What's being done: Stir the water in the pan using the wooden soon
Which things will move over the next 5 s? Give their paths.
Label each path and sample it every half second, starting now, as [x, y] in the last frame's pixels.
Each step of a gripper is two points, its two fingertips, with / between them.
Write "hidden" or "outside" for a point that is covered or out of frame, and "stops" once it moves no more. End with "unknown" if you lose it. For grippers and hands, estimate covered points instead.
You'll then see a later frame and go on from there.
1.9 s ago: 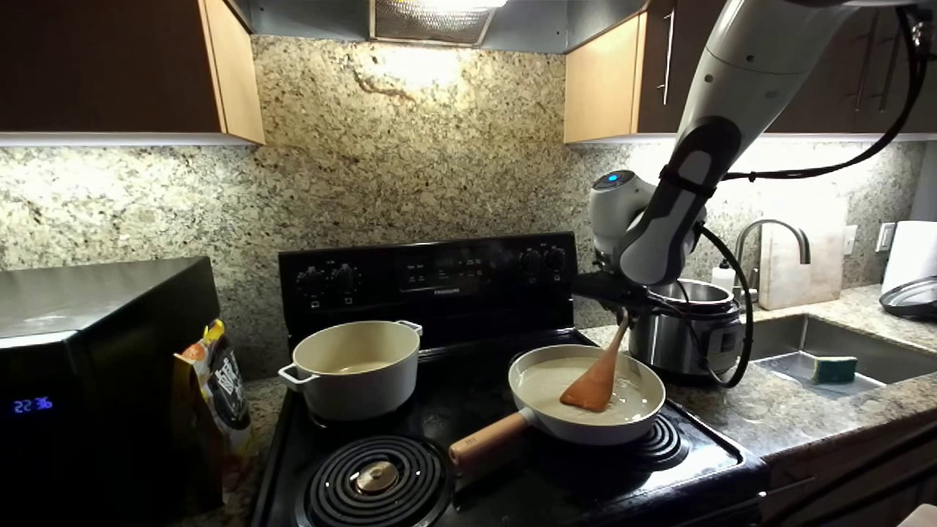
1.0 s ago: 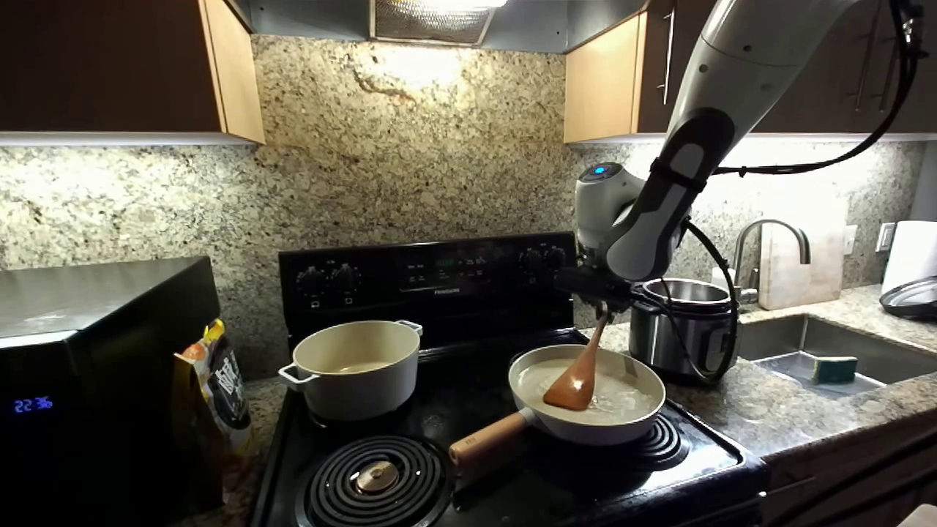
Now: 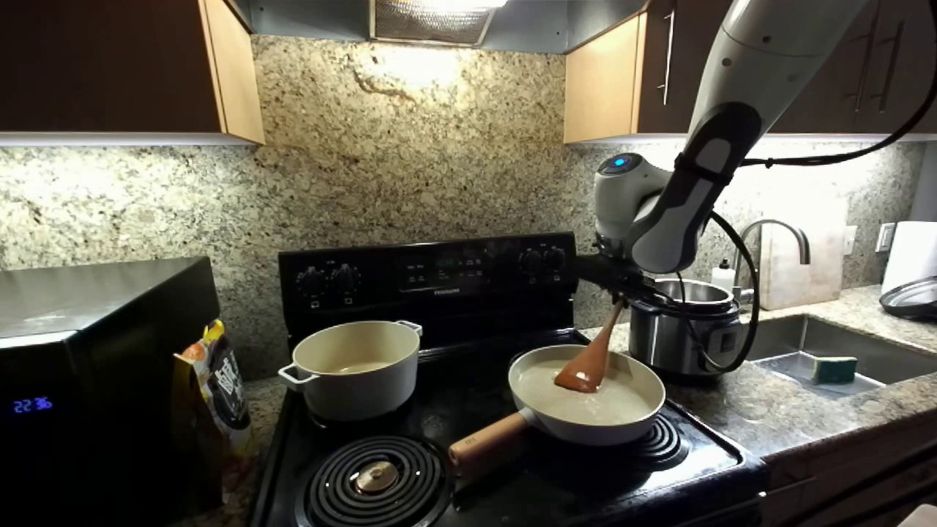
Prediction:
wooden spoon: [590, 356] [587, 356] [586, 365] [580, 377] [583, 380] [578, 380] [585, 372] [582, 373] [584, 371] [577, 370] [573, 370]
gripper: [626, 305]/[618, 302] [618, 301]/[609, 298] [620, 310]/[611, 307] [602, 328]/[593, 326] [617, 326]/[608, 323] [600, 335]/[591, 333] [625, 316]/[616, 314] [604, 328]/[595, 325] [622, 316]/[613, 313] [602, 325]/[593, 323] [610, 317]/[601, 314]

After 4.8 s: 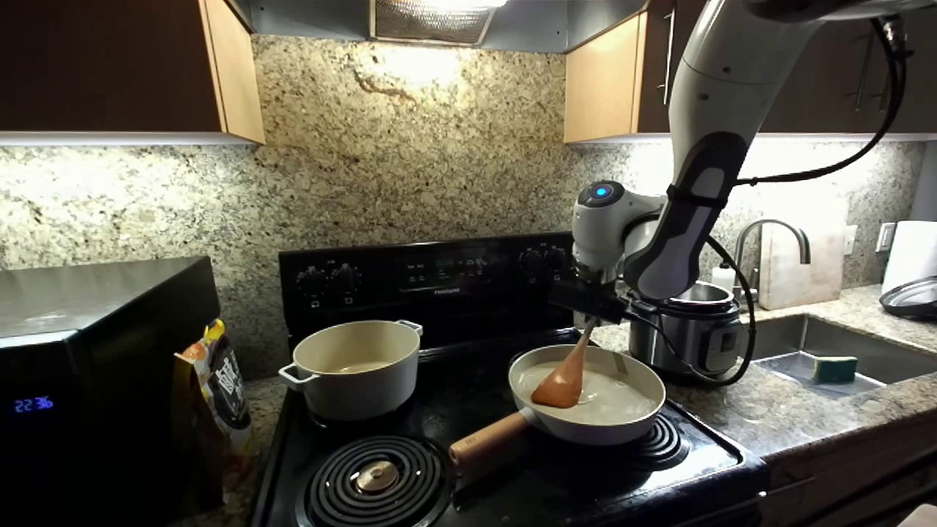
wooden spoon: [565, 372] [585, 367] [589, 371] [592, 371] [597, 369] [592, 376] [591, 380] [593, 384] stops
gripper: [597, 324]/[589, 321] [622, 313]/[613, 311] [614, 324]/[605, 322] [626, 318]/[617, 316] [623, 322]/[614, 320] [611, 330]/[602, 328] [616, 333]/[607, 330] [602, 346]/[592, 343] [623, 342]/[614, 340] [635, 340]/[625, 337] [631, 345]/[622, 342]

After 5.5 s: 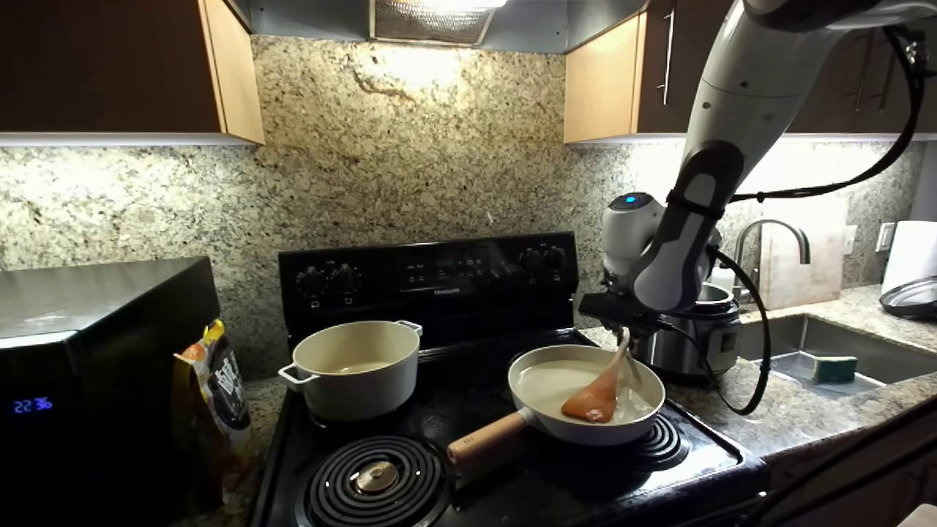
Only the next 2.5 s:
gripper: [630, 347]/[621, 344] [630, 337]/[615, 333] [641, 334]/[605, 328] [629, 348]/[584, 342] [617, 333]/[572, 333] [660, 286]/[615, 293]

